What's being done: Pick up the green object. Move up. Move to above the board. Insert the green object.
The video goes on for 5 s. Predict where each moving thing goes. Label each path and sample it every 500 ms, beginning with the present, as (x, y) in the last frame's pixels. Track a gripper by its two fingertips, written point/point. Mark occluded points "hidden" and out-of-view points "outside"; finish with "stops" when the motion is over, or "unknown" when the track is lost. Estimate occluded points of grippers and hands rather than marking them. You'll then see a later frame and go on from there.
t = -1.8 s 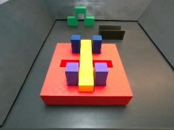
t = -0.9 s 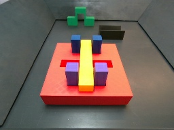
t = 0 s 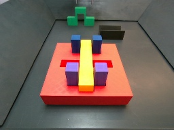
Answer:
green arch-shaped block: (81, 17) (81, 17) (81, 17) (81, 17) (81, 17) (81, 17) (80, 16) (79, 15) (79, 16) (79, 17) (80, 8)
gripper: (91, 3)/(77, 2) (92, 6)/(77, 5) (90, 7)/(76, 5) (88, 8)/(74, 7) (87, 8)/(73, 7) (87, 13)/(73, 11) (87, 13)/(73, 12) (83, 12)/(76, 11) (83, 12)/(76, 12) (83, 13)/(76, 12) (82, 5)/(76, 4)

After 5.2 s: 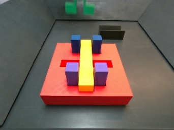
green arch-shaped block: (80, 4) hidden hidden hidden hidden hidden hidden (100, 15) (92, 27) (87, 35) (84, 40)
gripper: (83, 1)/(76, 1) outside outside outside outside outside outside (108, 9)/(92, 8) (97, 22)/(82, 21) (93, 29)/(79, 27) (91, 36)/(77, 35)

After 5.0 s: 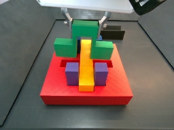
green arch-shaped block: (84, 40) (87, 40) (93, 39) (94, 38) (89, 40) (89, 43) (89, 46) (88, 48) (87, 50) (87, 52) (88, 54)
gripper: (91, 36)/(77, 35) (93, 35)/(79, 35) (101, 34)/(87, 34) (101, 32)/(87, 32) (95, 35)/(82, 35) (95, 38)/(81, 37) (97, 41)/(83, 40) (95, 44)/(82, 43) (94, 46)/(81, 45) (94, 47)/(81, 46) (95, 50)/(82, 49)

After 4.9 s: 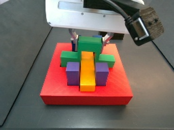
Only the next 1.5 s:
green arch-shaped block: (88, 54) (88, 56) (87, 59) (87, 60)
gripper: (95, 50)/(82, 49) (95, 53)/(82, 52) (94, 56)/(82, 54) (94, 58)/(82, 56)

